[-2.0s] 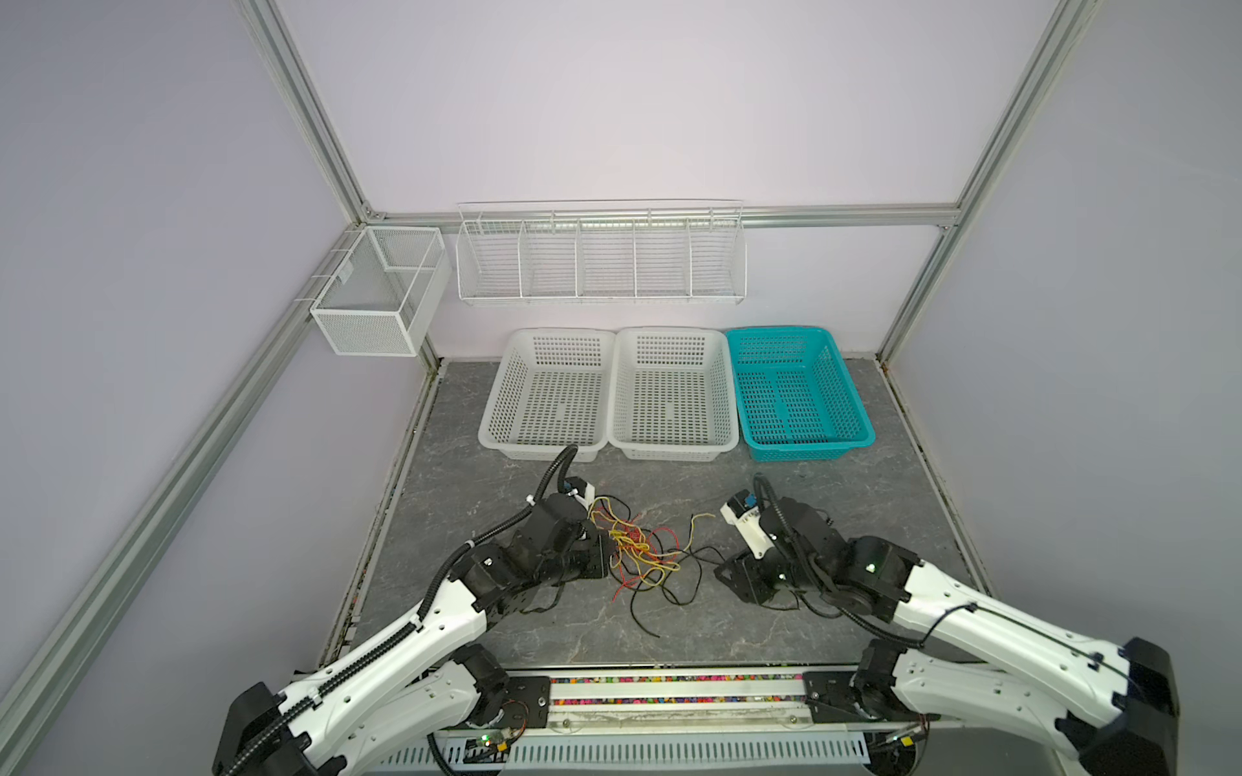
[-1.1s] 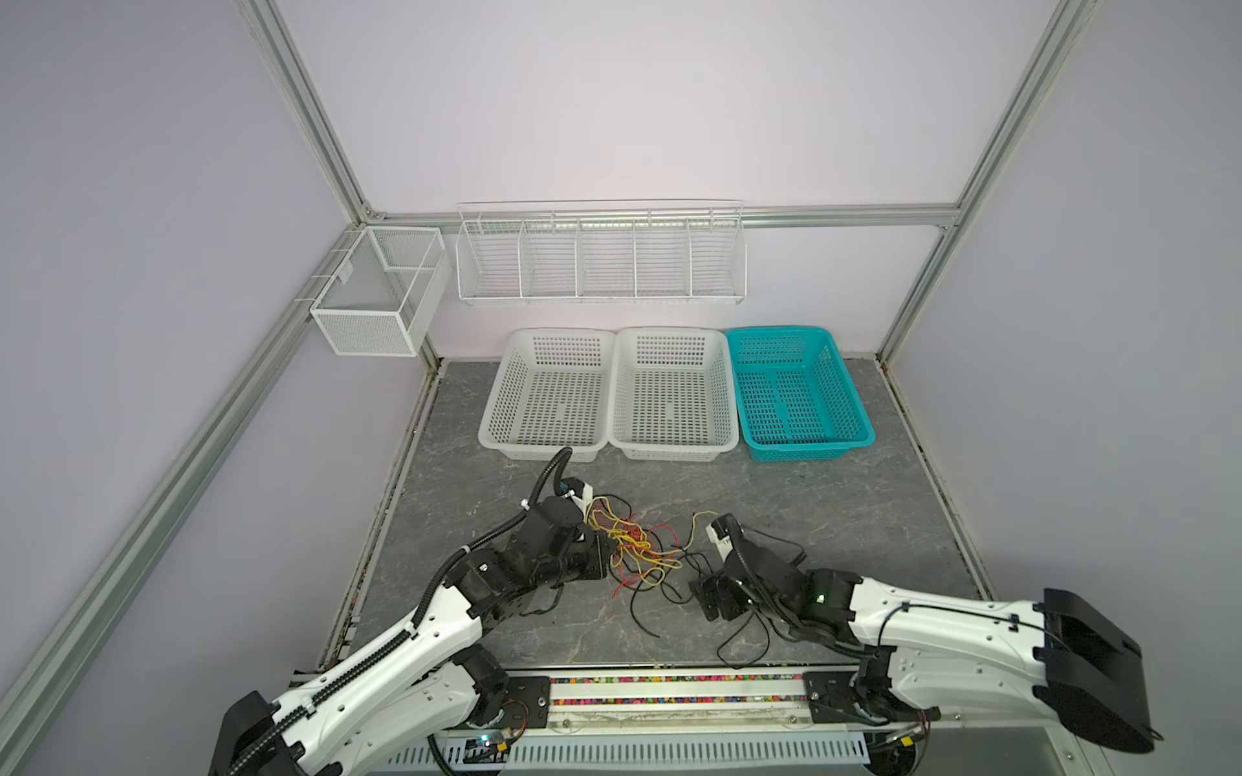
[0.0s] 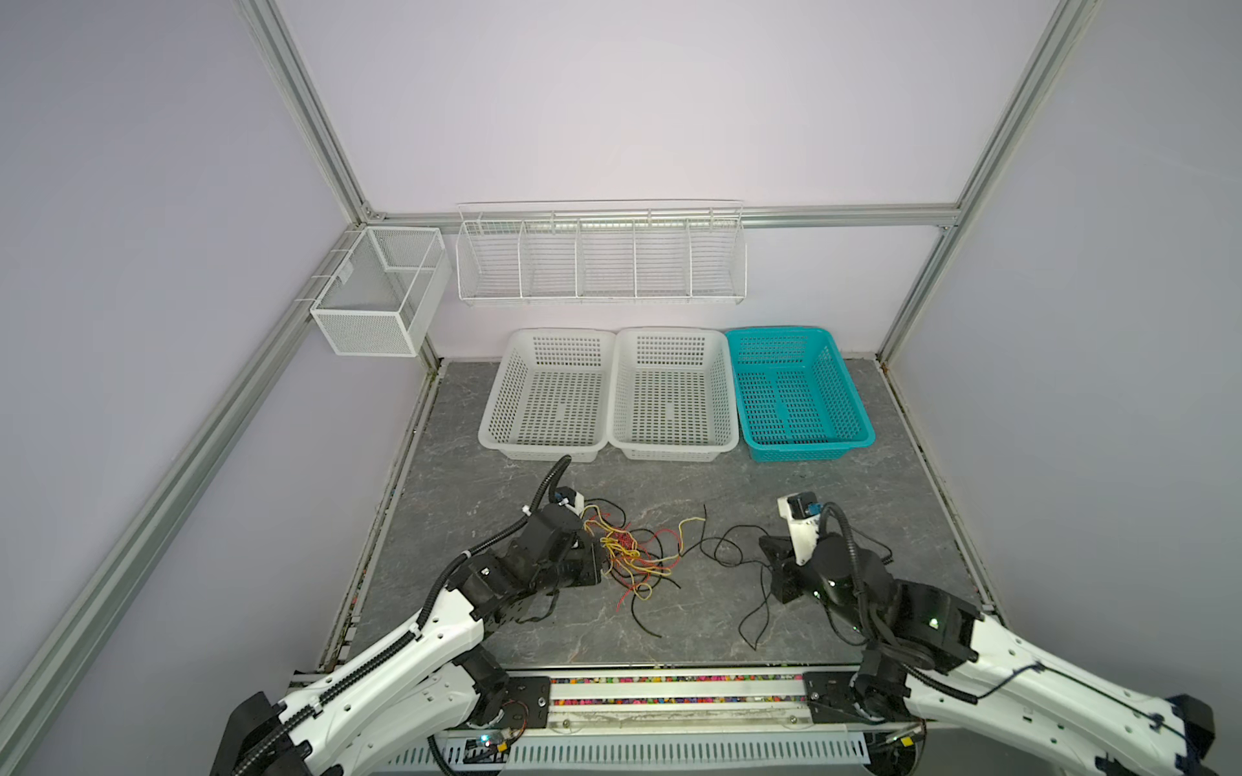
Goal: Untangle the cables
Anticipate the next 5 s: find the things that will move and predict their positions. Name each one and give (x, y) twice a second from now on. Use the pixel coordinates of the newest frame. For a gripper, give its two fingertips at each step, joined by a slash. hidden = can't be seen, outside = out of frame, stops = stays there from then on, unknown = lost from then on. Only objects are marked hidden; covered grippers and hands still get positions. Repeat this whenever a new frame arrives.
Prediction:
thin black cable: (747, 568) (838, 524) (741, 411) (706, 354) (689, 353) (689, 407) (679, 431) stops
right gripper: (763, 543)/(767, 551) (860, 477)/(864, 485) (772, 341)/(775, 349) (730, 252)/(732, 260) (695, 274)/(697, 281) (683, 339)/(685, 347) (695, 374)/(702, 392) (736, 471)/(745, 489) (739, 471)/(744, 482) (735, 455)/(738, 465) (729, 435)/(731, 444)

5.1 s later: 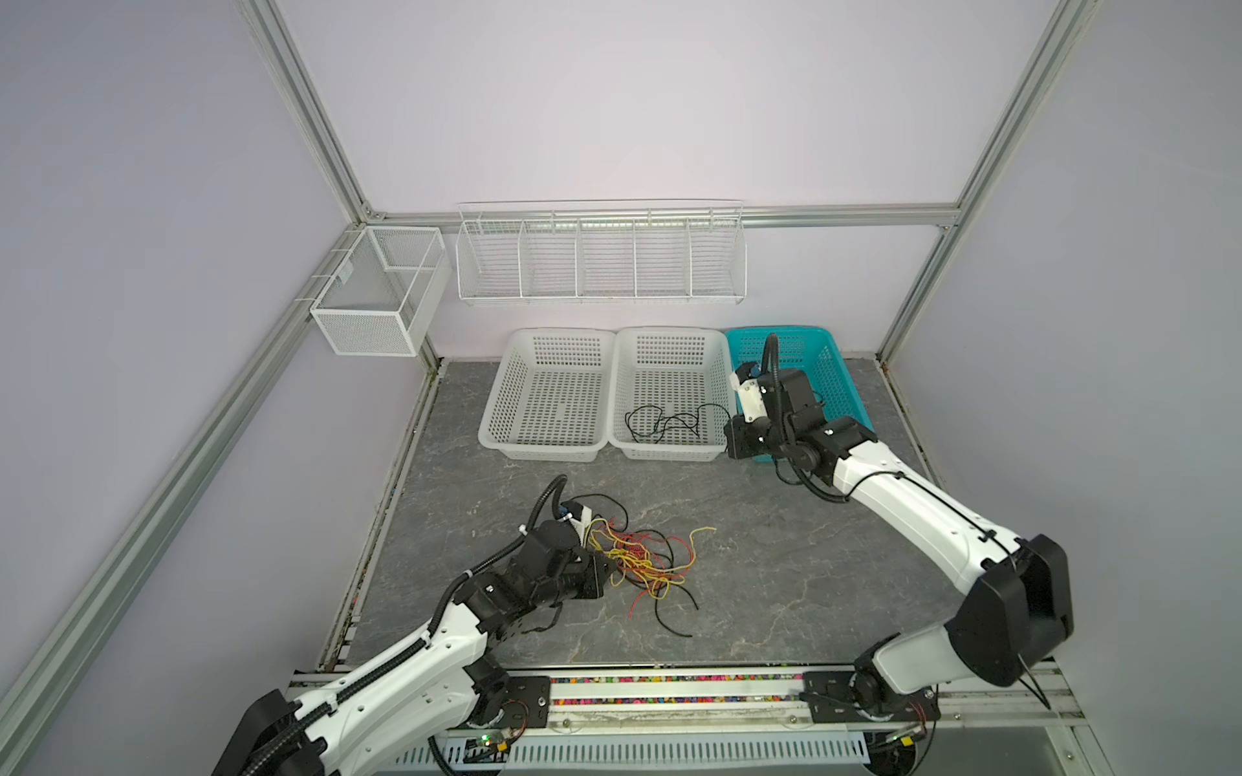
red cable: (637, 557) (637, 557) (640, 557) (642, 557) (644, 557) (645, 557) (646, 557) (646, 557) (646, 557) (650, 559) (670, 570)
right gripper: (728, 431)/(730, 440) (681, 395)/(686, 406) (679, 400)/(691, 417) (711, 435)/(721, 454) (739, 459)/(746, 475) (729, 439)/(732, 449) (680, 384)/(684, 393) (654, 411)/(660, 419) (656, 425)/(670, 441) (671, 457)/(686, 476) (658, 541)/(673, 557)

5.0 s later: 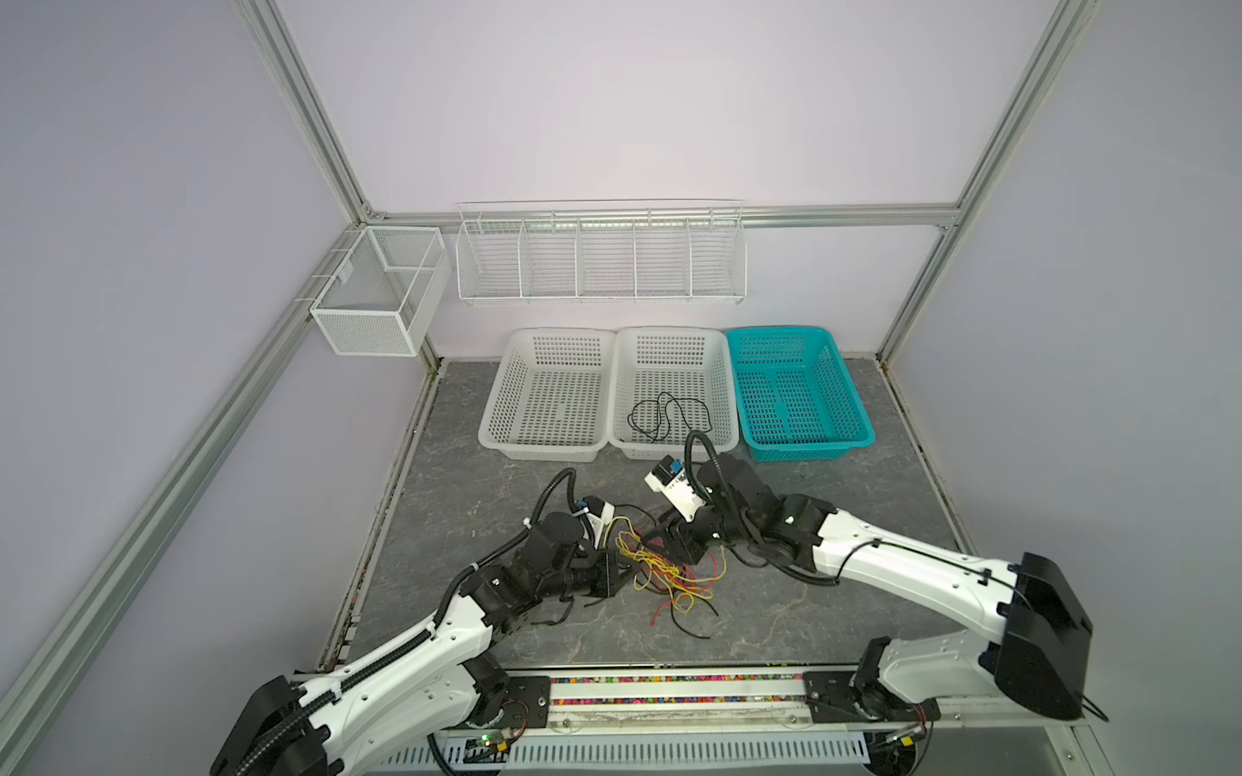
thick black cable: (666, 582) (666, 582) (665, 582) (664, 584) (662, 583) (657, 580) (656, 580) (650, 579) (644, 581) stops
long yellow cable: (668, 572) (674, 569) (684, 546) (688, 536) (680, 546) (667, 562) (660, 559) (654, 555) (656, 564) (663, 578) (662, 580)
red cable: (670, 570) (673, 567) (678, 550) (671, 533) (664, 548) (654, 559) (652, 559) (650, 555) (653, 561) (660, 573) (660, 576)
right gripper: (658, 541)/(673, 557) (653, 535)/(660, 543) (701, 499)/(707, 507) (761, 492)/(768, 503) (751, 527)/(770, 548) (702, 566)/(725, 587) (658, 570)/(675, 590) (657, 561)/(672, 578) stops

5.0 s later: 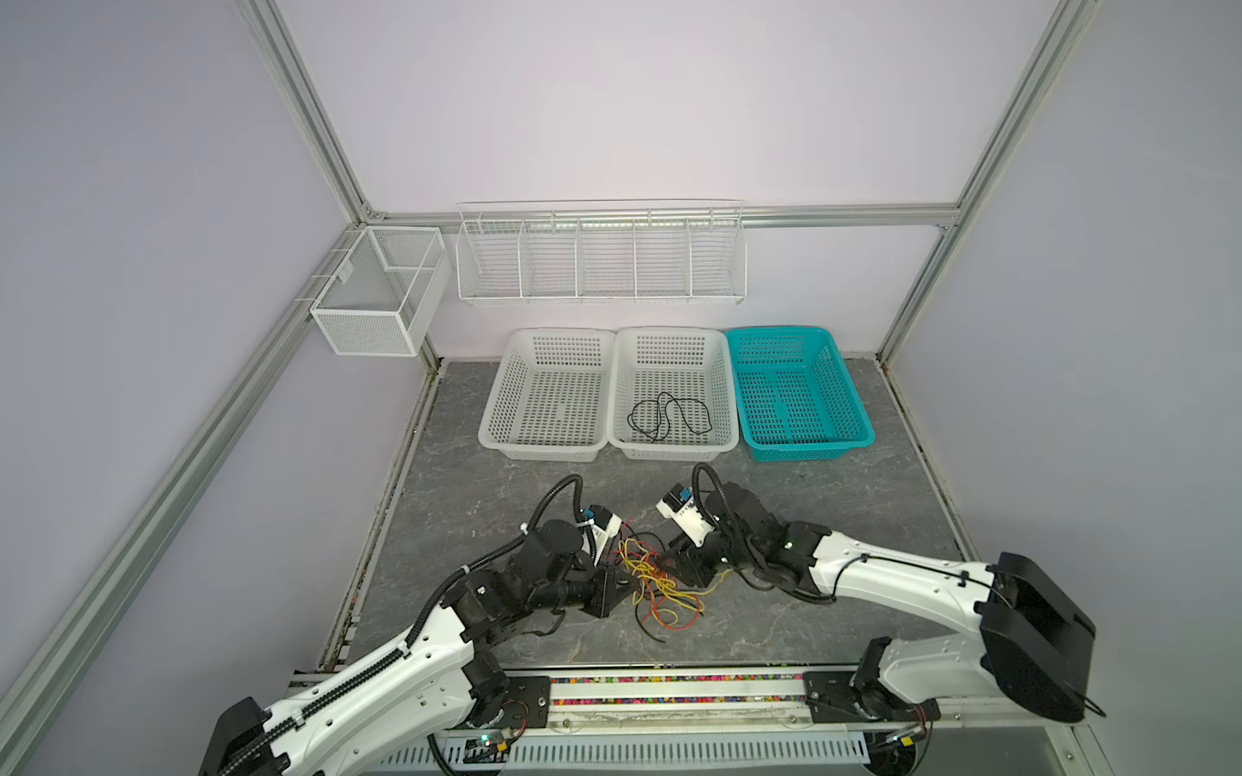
short black cable: (642, 553) (641, 552) (642, 550) (644, 549) (641, 542) (637, 533) (604, 513) (598, 508) (617, 518) (624, 526) (621, 530)
long yellow cable: (662, 580) (656, 579) (670, 573) (697, 564) (718, 542) (737, 516) (773, 533) (774, 539) (741, 551) (745, 563) (745, 566)
short yellow cable: (639, 561) (635, 558) (642, 552) (654, 543) (662, 536) (670, 530) (656, 521) (656, 545) (656, 528) stops
red cable: (660, 576) (657, 575) (668, 558) (687, 531) (731, 531) (780, 537) (769, 549) (769, 549) (732, 566) (732, 580) (732, 582)
left gripper: (639, 586)/(639, 578) (639, 585)/(639, 577) (640, 579)/(640, 572) (644, 572)/(644, 564) (633, 569)/(633, 561) (619, 566)/(619, 559) (586, 552)/(584, 544) (586, 557)/(584, 549) (603, 545)/(600, 532) (628, 538)/(624, 524) (633, 543)/(629, 530)
right gripper: (662, 557)/(671, 568) (653, 553)/(661, 562) (673, 540)/(679, 548) (712, 525)/(718, 533) (767, 515)/(772, 523) (825, 506)/(829, 514) (856, 511)/(858, 519) (840, 512)/(844, 522) (763, 526)/(778, 543) (693, 529)/(708, 546) (668, 526)/(679, 539)

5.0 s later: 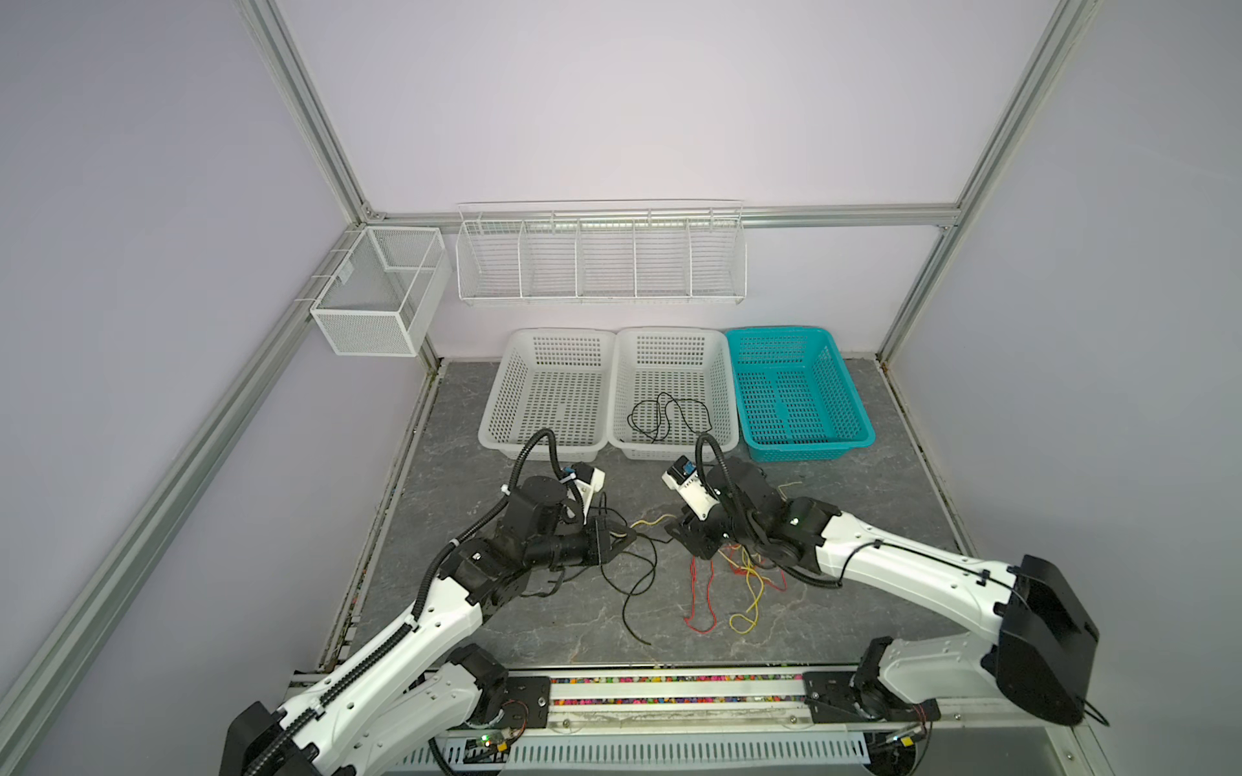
short black cable: (621, 530) (634, 546) (641, 554) (642, 553) (642, 551) (642, 549) (636, 514) (640, 437) (651, 400) (662, 396) (667, 409)
short yellow cable: (660, 522) (667, 513) (701, 474) (765, 402) (782, 409) (796, 415) (798, 407) (792, 400) stops
left gripper: (633, 543)/(629, 530) (636, 539)/(634, 530) (638, 540)/(636, 532) (637, 545)/(635, 537) (634, 544)/(632, 536) (632, 543)/(630, 535) (632, 497)/(630, 489) (641, 408)/(639, 400) (656, 358)/(655, 350) (672, 339)/(672, 332) (680, 359)/(679, 348)
right gripper: (668, 526)/(679, 539) (678, 512)/(686, 522) (715, 479)/(719, 487) (782, 425)/(784, 435) (795, 384)/(797, 394) (803, 350)/(805, 362) (800, 345)/(801, 365) (839, 417)/(847, 459) (866, 498)/(891, 533) (869, 549)/(913, 553) (866, 560)/(915, 558)

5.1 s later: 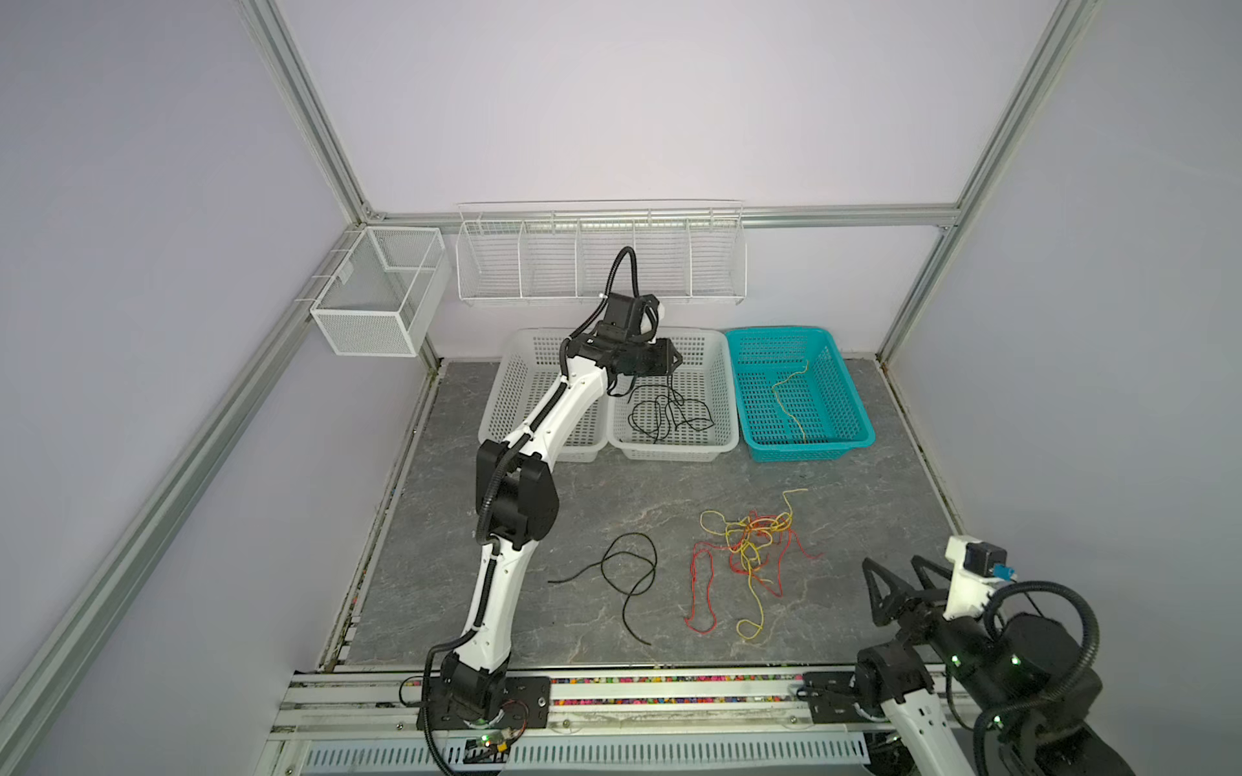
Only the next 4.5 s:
thick black cable: (623, 574) (623, 574) (623, 574) (623, 574) (623, 574) (625, 574) (628, 574) (627, 571) (628, 520) (642, 461)
left gripper: (681, 363)/(679, 351) (677, 363)/(675, 347) (637, 444)/(633, 425) (614, 524)/(609, 504) (612, 567)/(608, 547) (613, 579)/(611, 563) (613, 573)/(611, 564) (610, 569)/(608, 561) (609, 522)/(607, 514) (624, 460)/(622, 452)

